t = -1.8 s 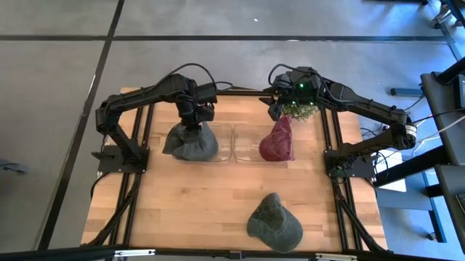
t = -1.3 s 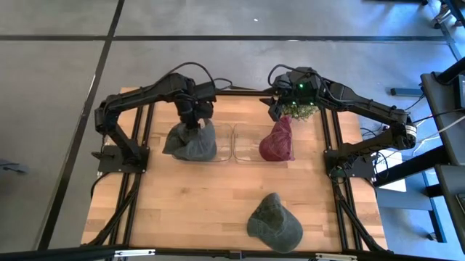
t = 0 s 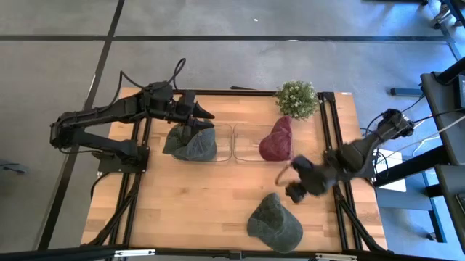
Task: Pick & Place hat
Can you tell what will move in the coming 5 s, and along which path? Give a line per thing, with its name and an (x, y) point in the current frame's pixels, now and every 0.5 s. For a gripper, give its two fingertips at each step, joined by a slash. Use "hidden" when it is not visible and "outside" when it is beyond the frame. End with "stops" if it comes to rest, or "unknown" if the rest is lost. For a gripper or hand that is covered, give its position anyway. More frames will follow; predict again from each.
dark green-grey baseball cap: (275, 223) (275, 223) (275, 223) (272, 220) (268, 217) (264, 215) (255, 206) (255, 198) (263, 183) (265, 164) (263, 157)
robot's left gripper: (214, 118)/(214, 125) (217, 120)/(217, 127) (217, 124)/(218, 132) (217, 128)/(217, 135) (216, 129)/(217, 136) (216, 129)/(217, 136) (216, 129)/(217, 136) (216, 129)/(217, 136) (217, 131)/(218, 138) (227, 142)/(228, 147) (239, 154)/(237, 159)
robot's right gripper: (286, 194)/(292, 190) (306, 240)/(314, 237) (301, 252)/(308, 249) (294, 255)/(301, 251) (289, 245)/(295, 241) (275, 236)/(279, 232) (267, 228)/(271, 224) (267, 221)/(267, 221) (277, 208)/(278, 208) (285, 187)/(285, 186) (284, 185)/(284, 184)

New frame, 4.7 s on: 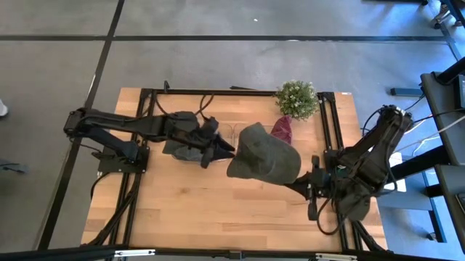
dark green-grey baseball cap: (264, 156) (263, 157) (262, 159) (261, 157) (260, 156) (236, 151) (214, 145) (214, 135) (209, 135) (204, 138) (203, 138)
robot's left gripper: (234, 150)/(234, 155) (239, 153)/(237, 159) (240, 152)/(237, 158) (239, 154)/(239, 156) (236, 148)/(236, 148) (222, 138)/(222, 138) (217, 140)/(217, 140) (213, 136)/(213, 137) (210, 139)/(210, 140) (206, 140)/(206, 141) (210, 138)/(209, 139)
robot's right gripper: (284, 184)/(284, 184) (284, 187)/(284, 187) (283, 187)/(283, 187) (283, 187)/(283, 187) (283, 191)/(283, 182) (284, 174)/(288, 161) (285, 165)/(290, 154) (284, 162)/(290, 152) (282, 156)/(289, 146) (281, 152)/(288, 143) (281, 150)/(288, 141)

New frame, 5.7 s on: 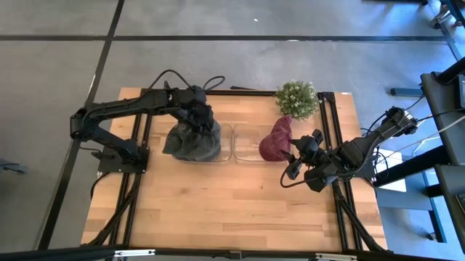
robot's left gripper: (212, 133)/(212, 136) (205, 121)/(205, 127) (181, 110)/(182, 116) (173, 116)/(173, 121) (164, 119)/(164, 124) (175, 118)/(176, 122) (182, 124)/(183, 129) stops
robot's right gripper: (281, 150)/(288, 141) (281, 150)/(288, 141) (264, 158)/(270, 148) (236, 173)/(235, 162) (272, 177)/(267, 166) (298, 171)/(292, 160) (300, 170)/(294, 159) (295, 170)/(291, 159) stops

